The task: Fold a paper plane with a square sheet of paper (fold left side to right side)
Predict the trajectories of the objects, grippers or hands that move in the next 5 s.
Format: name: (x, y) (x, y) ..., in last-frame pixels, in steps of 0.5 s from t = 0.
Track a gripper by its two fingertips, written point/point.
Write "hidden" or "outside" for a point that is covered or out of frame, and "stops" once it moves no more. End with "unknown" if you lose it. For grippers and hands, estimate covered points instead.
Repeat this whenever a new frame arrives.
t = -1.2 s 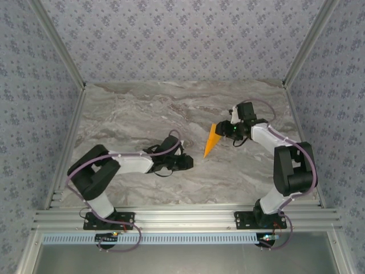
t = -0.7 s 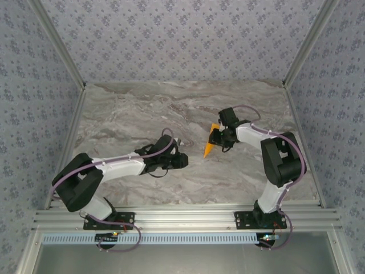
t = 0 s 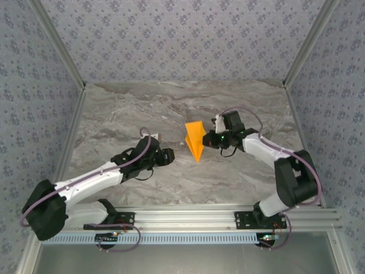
orange paper plane: (196, 139) (206, 152) (206, 152) (204, 146) (203, 140) (201, 134) (203, 128) (205, 123) (206, 118) stops
robot's left gripper: (163, 156)/(172, 154) (155, 159)/(166, 157) (154, 159)/(166, 157) (153, 160)/(166, 157) (152, 161)/(165, 158) (149, 159)/(165, 156) (147, 159)/(165, 157) (147, 160)/(164, 159) (143, 159)/(160, 156) (118, 145)/(136, 137) (100, 143)/(121, 139)
robot's right gripper: (201, 143)/(202, 143) (210, 153)/(217, 155) (203, 156)/(215, 156) (202, 160)/(209, 160) (199, 160)/(203, 159) (201, 141)/(203, 141) (205, 123)/(206, 123) (203, 125)/(208, 125) (203, 125)/(210, 125) (217, 124)/(233, 122) (247, 144)/(267, 147)

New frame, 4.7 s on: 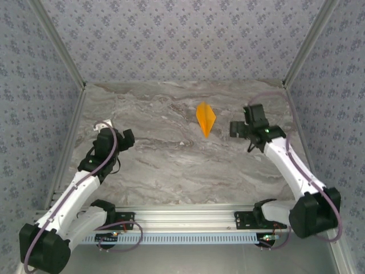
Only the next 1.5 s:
robot's left gripper: (106, 139)/(127, 132) (101, 142)/(121, 139) (105, 137)/(125, 136) (102, 131)/(121, 129)
robot's right gripper: (235, 128)/(257, 128) (245, 140)/(265, 143) (243, 133)/(262, 133) (241, 132)/(260, 133)

